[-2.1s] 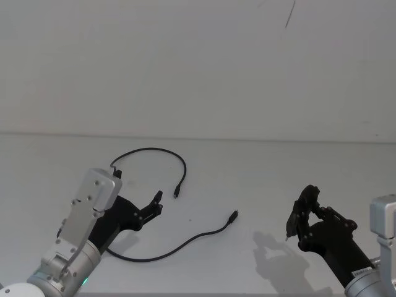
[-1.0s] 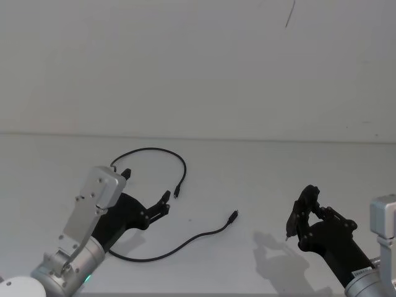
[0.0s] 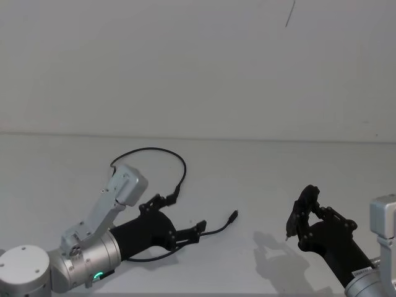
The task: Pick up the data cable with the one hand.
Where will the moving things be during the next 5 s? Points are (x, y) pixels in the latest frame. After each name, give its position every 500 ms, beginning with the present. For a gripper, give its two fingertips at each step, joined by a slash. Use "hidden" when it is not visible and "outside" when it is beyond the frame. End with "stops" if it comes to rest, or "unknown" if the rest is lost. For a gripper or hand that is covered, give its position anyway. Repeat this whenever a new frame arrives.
robot's left gripper: (178, 196)/(205, 223) (186, 212)/(212, 238) (190, 215)/(214, 243) (187, 214)/(210, 243) (192, 213)/(214, 240) (196, 213)/(217, 241) (194, 216)/(215, 245) (191, 219)/(210, 245) (195, 224)/(205, 238) (197, 230)/(198, 233) (197, 228)/(198, 230)

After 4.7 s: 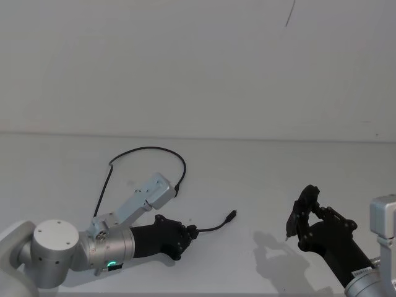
black electric screwdriver: (301, 210) (301, 210) (301, 210) (301, 210) (301, 210) (301, 210) (302, 207) (300, 202) (294, 194) (288, 186) (281, 182)
robot's left gripper: (197, 230)/(198, 232) (196, 223)/(198, 225) (189, 221)/(190, 223) (180, 228)/(181, 230) (179, 231)/(180, 233) stops
robot's right gripper: (298, 205)/(309, 202) (298, 205)/(309, 202) (298, 205)/(309, 202) (298, 205)/(309, 202) (298, 205)/(309, 202) (298, 205)/(309, 202) (298, 205)/(309, 202) (299, 194)/(310, 191) (292, 180)/(304, 178) (288, 177)/(298, 175) (275, 177)/(286, 175)

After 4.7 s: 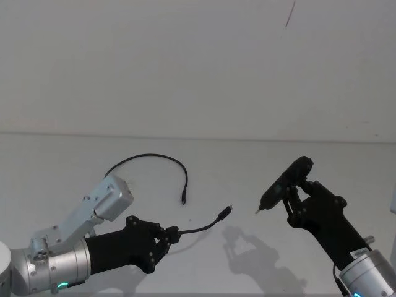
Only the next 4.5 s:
black electric screwdriver: (286, 183) (277, 181) (268, 179) (260, 177) (256, 176) stops
robot's right gripper: (283, 176)/(294, 174) (270, 177)/(281, 174) (266, 172)/(276, 170) (258, 170)/(268, 168) (253, 170)/(263, 168) stops

